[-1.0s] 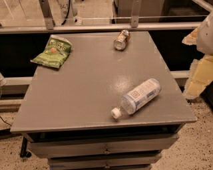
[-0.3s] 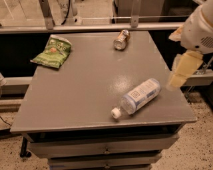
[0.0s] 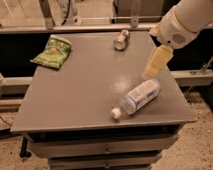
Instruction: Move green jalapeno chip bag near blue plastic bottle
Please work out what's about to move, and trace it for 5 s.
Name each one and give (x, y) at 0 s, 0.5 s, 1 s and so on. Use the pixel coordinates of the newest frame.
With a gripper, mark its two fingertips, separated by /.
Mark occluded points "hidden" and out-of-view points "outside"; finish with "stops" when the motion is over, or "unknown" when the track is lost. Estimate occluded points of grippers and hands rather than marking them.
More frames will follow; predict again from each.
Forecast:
green jalapeno chip bag: (54, 52) (54, 52) (54, 52) (54, 52) (54, 52) (54, 52) (54, 52) (54, 52) (54, 51) (57, 48) (61, 46)
robot gripper with yellow fingers: (146, 77)/(145, 73) (119, 65)/(118, 61) (103, 59)/(103, 55) (90, 51)/(89, 47) (74, 44)/(72, 41) (60, 43)/(59, 40) (53, 51)/(53, 46) (55, 52)/(55, 48) (57, 51)/(58, 48) (61, 47)/(61, 45) (65, 43)/(65, 41)

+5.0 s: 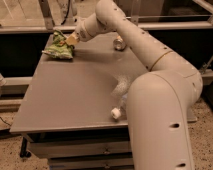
green jalapeno chip bag: (61, 46) (72, 45) (84, 46) (98, 56) (111, 65) (123, 72) (127, 76) (129, 77) stops
clear plastic bottle with blue label: (138, 98) (138, 98) (138, 98) (138, 98) (137, 98) (140, 100) (143, 105) (145, 107) stops
robot gripper with yellow fingers: (65, 43)/(65, 41) (75, 40)/(75, 38) (88, 41)/(87, 39) (101, 48)/(101, 46) (115, 58)/(115, 55) (128, 66)/(128, 64) (134, 71)/(133, 68) (135, 76)/(135, 73) (129, 83)/(131, 78) (145, 81)/(147, 77) (162, 79)/(164, 76)

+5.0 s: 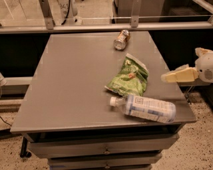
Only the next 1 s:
robot gripper with yellow fingers: (162, 79)/(164, 76) (161, 77)/(164, 74) (161, 70)/(163, 67)

